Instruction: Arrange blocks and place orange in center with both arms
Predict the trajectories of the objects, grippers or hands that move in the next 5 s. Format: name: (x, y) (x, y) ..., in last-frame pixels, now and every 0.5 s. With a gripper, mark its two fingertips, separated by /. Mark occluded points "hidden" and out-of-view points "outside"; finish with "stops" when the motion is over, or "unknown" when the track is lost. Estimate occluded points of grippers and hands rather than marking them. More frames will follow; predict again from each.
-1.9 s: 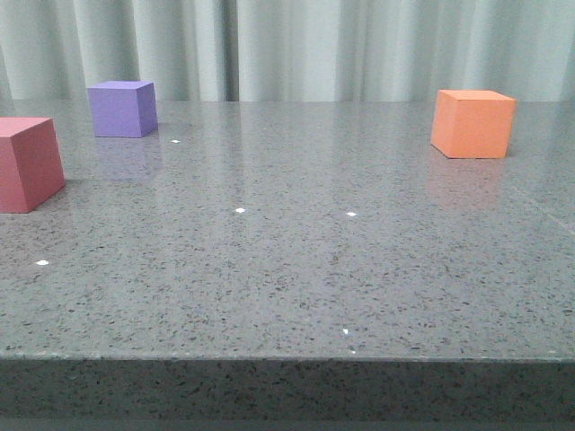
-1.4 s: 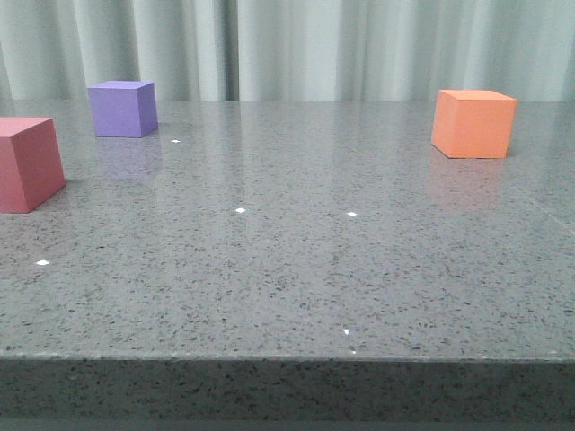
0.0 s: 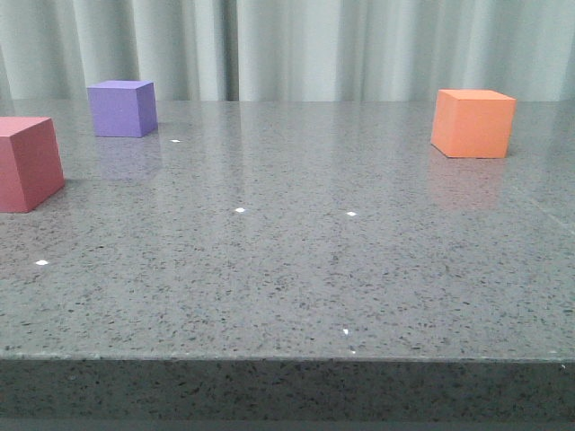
orange block: (473, 124) (473, 123) (474, 123) (474, 117) (402, 107) (295, 101) (247, 122) (245, 130) stops
right gripper: outside outside (433, 83)/(510, 88) (442, 104)/(513, 100) (372, 104)/(440, 100) (261, 97)/(328, 99) (213, 117)/(282, 123) (212, 105)/(296, 112) (234, 49)/(322, 55) outside outside

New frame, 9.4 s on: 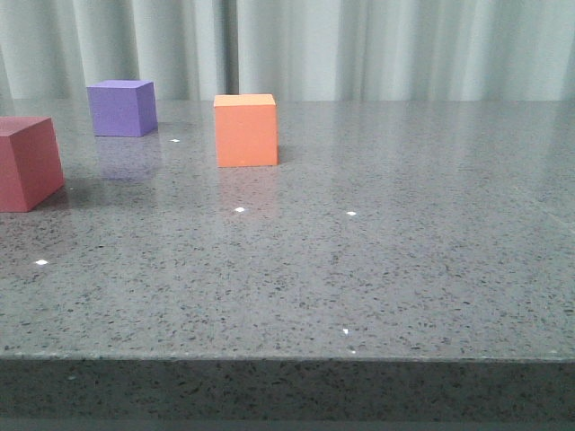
orange block: (245, 130) (245, 130) (245, 130) (245, 130) (245, 130) (242, 125) (196, 72) (111, 26) (54, 76) (74, 108) (78, 120)
left gripper: outside outside (204, 54)/(299, 61) (202, 84)/(294, 93) (200, 114)/(289, 125) (201, 127)/(279, 139) (163, 72)/(227, 83) (74, 22)/(143, 35) (11, 72)/(88, 90) (32, 101)/(105, 117) (33, 101)/(110, 113)

